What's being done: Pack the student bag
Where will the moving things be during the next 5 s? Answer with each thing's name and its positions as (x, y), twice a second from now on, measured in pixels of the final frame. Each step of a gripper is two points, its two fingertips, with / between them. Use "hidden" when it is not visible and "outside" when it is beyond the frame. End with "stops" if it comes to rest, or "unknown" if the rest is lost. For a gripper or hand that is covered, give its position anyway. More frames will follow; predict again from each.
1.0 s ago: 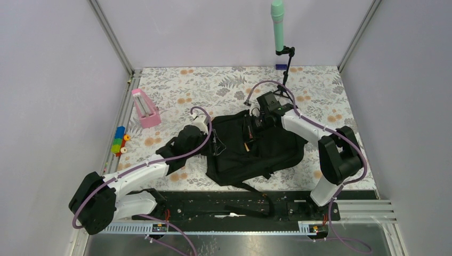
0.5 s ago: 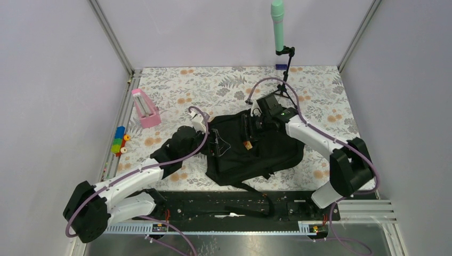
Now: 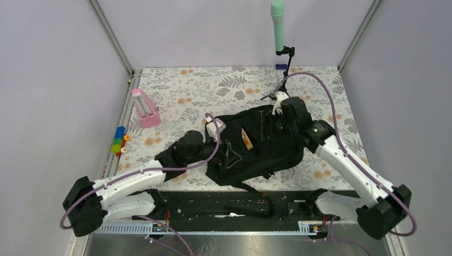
robot's left gripper: (230, 147)/(241, 156) (243, 150)/(250, 156) (242, 152)/(248, 158) (242, 153)/(247, 158) (245, 156)/(245, 156) (245, 150)/(245, 150) (245, 142)/(245, 142) (246, 137)/(246, 137) (246, 135)/(246, 135) (243, 130)/(243, 130) (240, 135)/(240, 135)
robot's right gripper: (253, 134)/(267, 131) (261, 153)/(274, 149) (256, 155)/(268, 150) (254, 159)/(265, 153) (250, 159)/(262, 152) (252, 154)/(256, 151) (253, 152)/(253, 152) (254, 152)/(254, 152) (255, 154)/(255, 154) (256, 157)/(256, 157) (251, 160)/(262, 154)

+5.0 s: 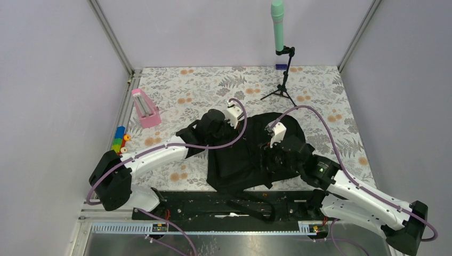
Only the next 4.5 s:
robot's left gripper: (240, 135)/(240, 135) (242, 136)/(242, 136) (241, 130)/(241, 130) (240, 126)/(240, 126) (240, 120)/(240, 120) (241, 123)/(241, 123) (230, 112)/(242, 117) (211, 98)/(228, 101) (161, 109)/(182, 107) (142, 122)/(166, 121)
robot's right gripper: (250, 159)/(261, 153) (250, 151)/(253, 150) (250, 151)/(250, 151) (252, 154)/(252, 154) (252, 155)/(252, 155) (253, 155)/(253, 155) (247, 160)/(262, 153) (261, 141)/(280, 139) (296, 124)/(314, 129) (303, 127)/(324, 128)

